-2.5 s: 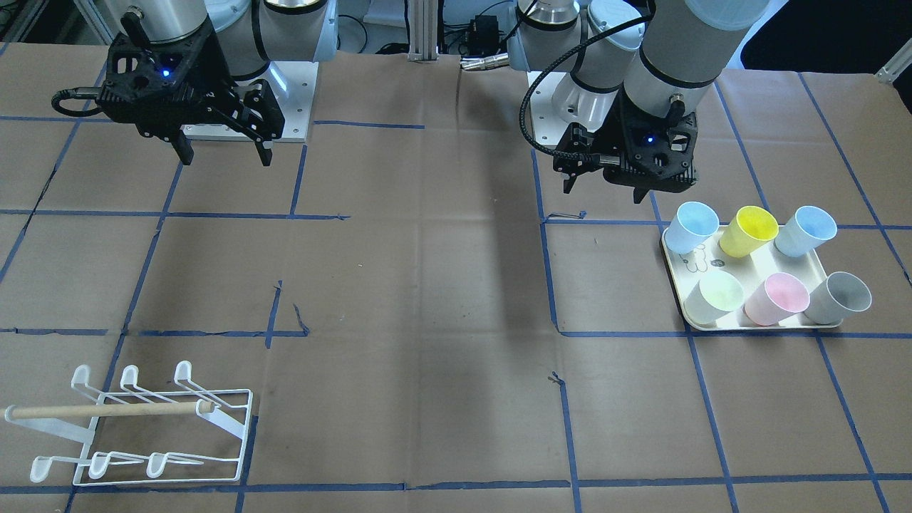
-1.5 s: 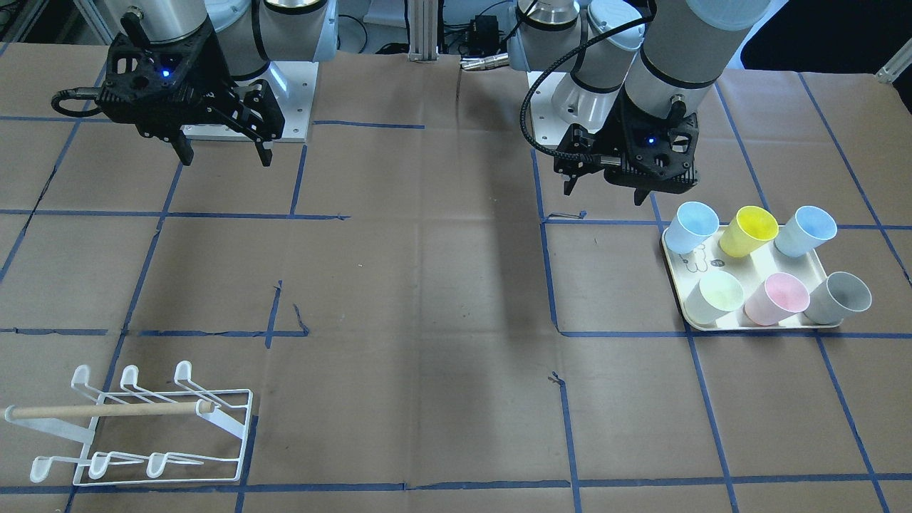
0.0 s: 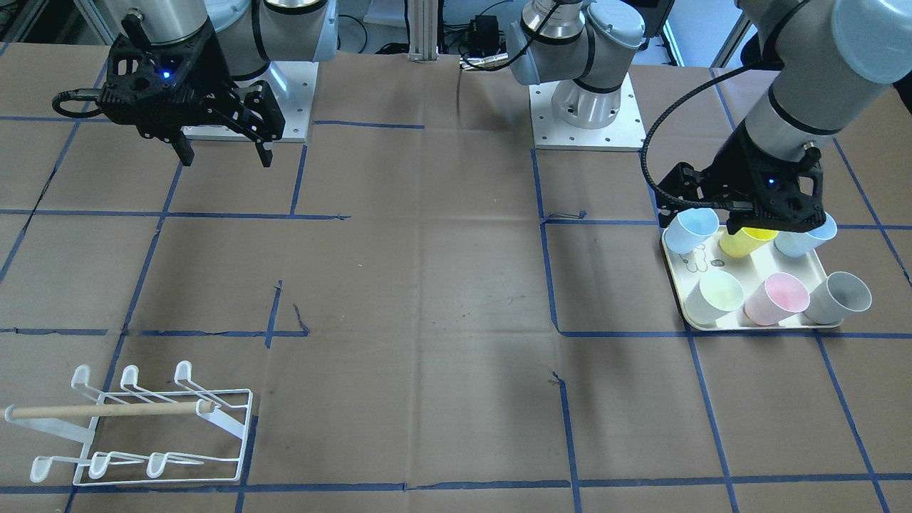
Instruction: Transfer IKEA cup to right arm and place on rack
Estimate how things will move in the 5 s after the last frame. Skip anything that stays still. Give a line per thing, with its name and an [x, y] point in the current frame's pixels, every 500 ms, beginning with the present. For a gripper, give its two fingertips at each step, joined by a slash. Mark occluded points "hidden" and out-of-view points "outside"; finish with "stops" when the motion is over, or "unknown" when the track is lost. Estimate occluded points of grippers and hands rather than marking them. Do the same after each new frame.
white plastic cup: [714, 296] [714, 296] [714, 296] [714, 296] [714, 296] [714, 297] [714, 298] [714, 299] [745, 294] [775, 288] [749, 312]
robot's left gripper: [725, 229]/[663, 224] [755, 267]/[694, 263] [773, 282]/[715, 278] [743, 298]/[691, 294] [720, 295]/[671, 291] [721, 289]/[674, 287] [716, 291]/[682, 289] [703, 293]/[702, 293] [741, 291]/[739, 291] [769, 268]/[768, 268] [736, 291]/[735, 291]
robot's right gripper: [266, 163]/[195, 162] [264, 161]/[193, 160] [265, 162]/[193, 161] [265, 163]/[193, 162] [264, 164]/[193, 163] [264, 164]/[193, 163] [265, 164]/[194, 163] [266, 164]/[195, 163] [267, 163]/[195, 162] [293, 186]/[224, 191] [323, 216]/[274, 223]

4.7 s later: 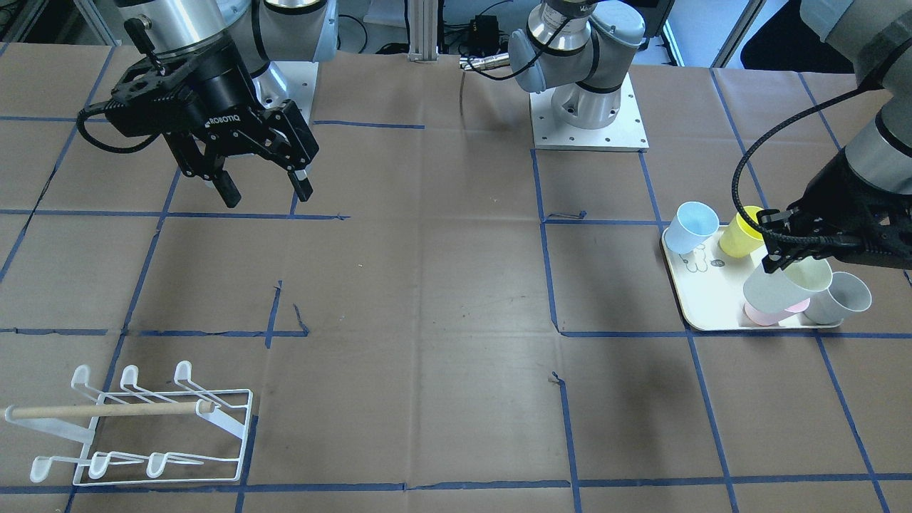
white plastic cup: [785, 286] [732, 321] [679, 337] [589, 331] [515, 303] [468, 281] [459, 276] [449, 271] [443, 266] stops
robot's left gripper: [768, 269]/[766, 269] [717, 301]/[715, 301] [672, 314]/[671, 313] [578, 295]/[576, 294] [508, 267]/[507, 265] [459, 248]/[458, 247] [447, 242]/[446, 241] [445, 240]/[444, 239] [442, 235]/[441, 234] stops
robot's right gripper: [305, 198]/[241, 204] [328, 215]/[289, 226] [322, 205]/[312, 218] [311, 209]/[319, 224] [324, 235]/[330, 245] [383, 234]/[382, 243] [383, 241]/[385, 247] [397, 255]/[397, 259] [410, 266]/[407, 268] [417, 270]/[413, 273] [425, 272]/[421, 275]

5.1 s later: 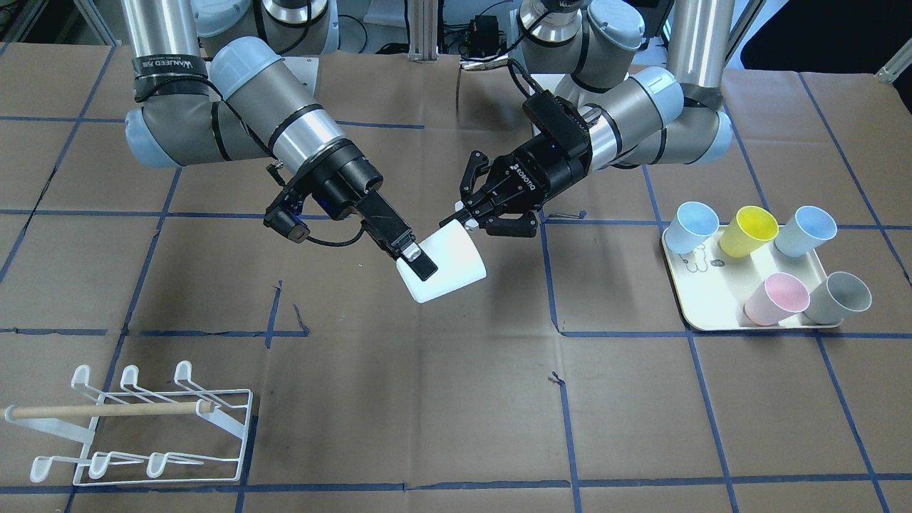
white plastic cup: [442, 262] [442, 262] [443, 263] [444, 263] [444, 261] [408, 282] [348, 315] [289, 348] [181, 381] [150, 413] [132, 445]
robot's left gripper: [442, 233]/[441, 232] [442, 233]/[441, 232] [442, 234]/[441, 232] [444, 236]/[443, 233] [463, 252]/[437, 217] [499, 261]/[458, 212] [586, 287]/[532, 234] [639, 341]/[577, 299] [651, 378]/[587, 349] [645, 366]/[576, 350] [652, 257]/[586, 247]
robot's right gripper: [429, 273]/[424, 275] [437, 278]/[432, 279] [439, 282]/[434, 282] [442, 283]/[437, 283] [442, 282]/[438, 282] [440, 283]/[436, 284] [397, 313]/[395, 315] [295, 358]/[277, 369] [196, 391]/[149, 403] [139, 427]/[72, 439] [148, 462]/[83, 475]

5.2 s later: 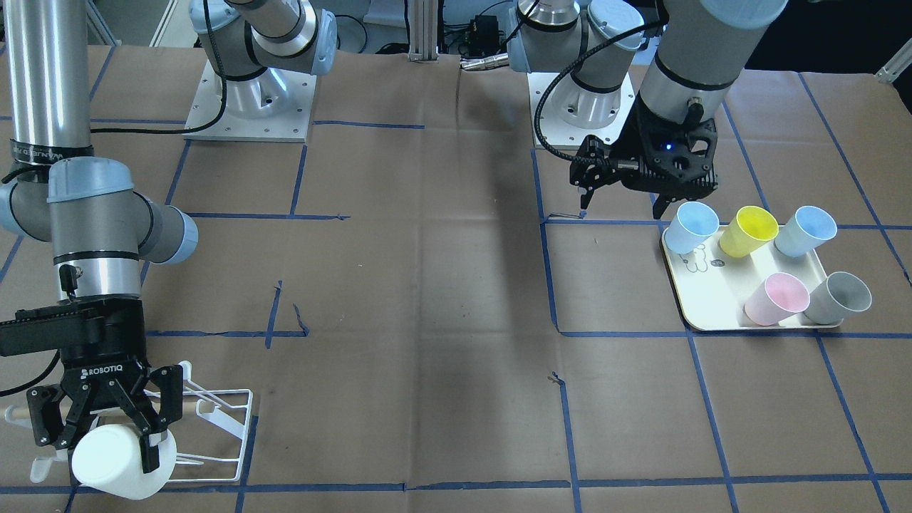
white plastic cup: [124, 460] [141, 463] [157, 466] [172, 469] stops
light blue plastic cup: [691, 228] [691, 228] [691, 228] [691, 228] [691, 228] [691, 228] [691, 228] [691, 228] [691, 229] [694, 234] [720, 216]
robot's left gripper: [651, 216]/[586, 207] [653, 185]/[588, 177] [690, 170]/[631, 163] [738, 165]/[686, 157] [745, 177]/[695, 171] [730, 198]/[682, 193] [709, 219]/[663, 215] [705, 229]/[660, 225] [700, 229]/[659, 225] [680, 229]/[677, 229] [700, 209]/[699, 209]
robot's right gripper: [147, 469]/[83, 481] [154, 474]/[93, 485] [158, 473]/[98, 484] [168, 465]/[88, 479] [161, 462]/[77, 477] [141, 435]/[44, 453] [187, 372]/[88, 396] [216, 309]/[147, 337] [246, 290]/[216, 319] [260, 280]/[261, 304] [271, 278]/[282, 299]

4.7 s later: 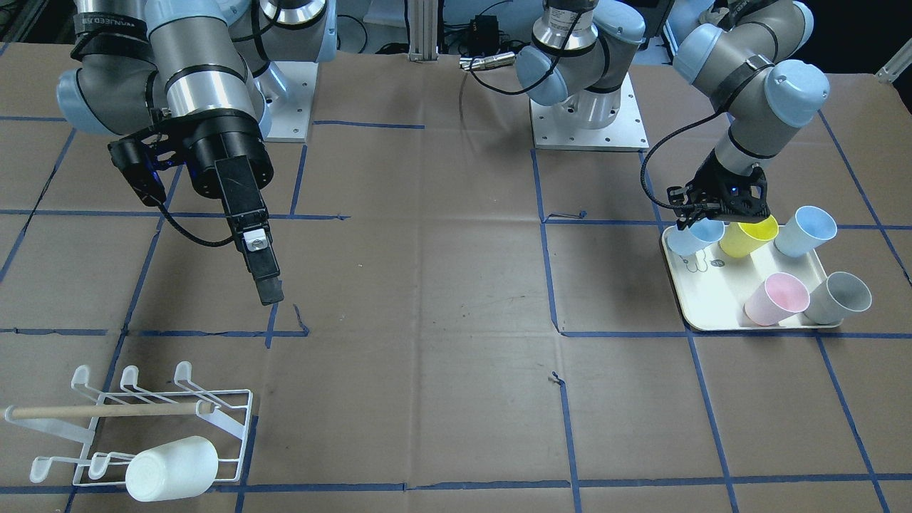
light blue plastic cup: [695, 235] [733, 207] [745, 221] [737, 272] [716, 311] [644, 305] [572, 299] [515, 290] [493, 275] [471, 260] [457, 251]
robot's left gripper: [682, 226]/[681, 226] [714, 197]/[712, 197] [743, 183]/[741, 183] [736, 245]/[734, 245] [703, 281]/[701, 280] [632, 270]/[630, 268] [561, 270]/[560, 268] [512, 257]/[511, 256] [489, 237]/[488, 236] [465, 224]/[465, 222] [461, 221]/[460, 220]
robot's right gripper: [267, 278]/[273, 301] [272, 278]/[283, 298] [273, 277]/[284, 298] [274, 276]/[285, 298] [274, 278]/[285, 299] [275, 281]/[286, 301] [279, 286]/[289, 303] [299, 288]/[309, 303] [318, 293]/[332, 300] [348, 282]/[359, 285] [367, 270]/[382, 271]

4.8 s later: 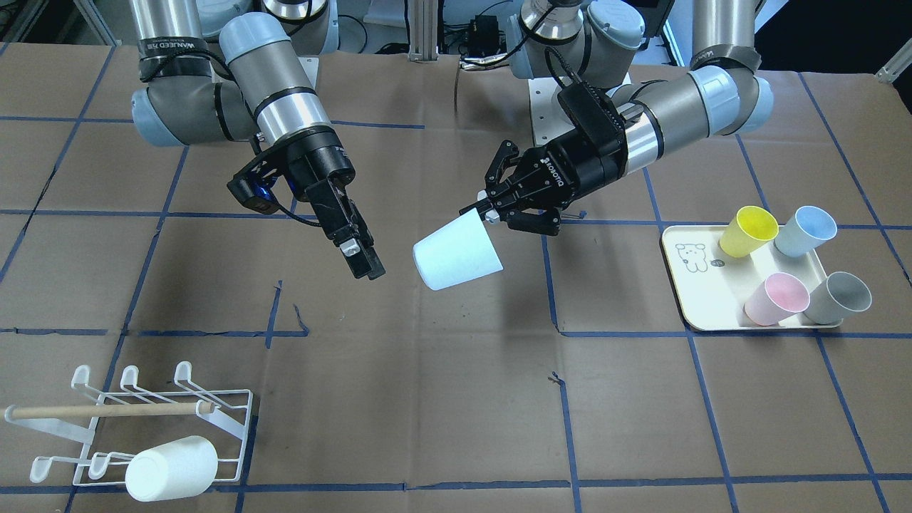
robot's left gripper: [461, 222]/[460, 220] [461, 221]/[460, 220] [461, 221]/[460, 220] [460, 221]/[459, 219] [460, 221]/[459, 219] [460, 221]/[459, 219] [460, 221]/[459, 219] [460, 220]/[459, 219] [460, 220]/[459, 219] [468, 231]/[461, 218] [495, 243]/[462, 187]
robot's right gripper: [364, 274]/[377, 276] [368, 267]/[387, 267] [389, 261]/[405, 261] [405, 254]/[418, 256] [415, 251]/[426, 254] [431, 259]/[441, 261] [436, 268]/[446, 269] [438, 270]/[447, 271] stops

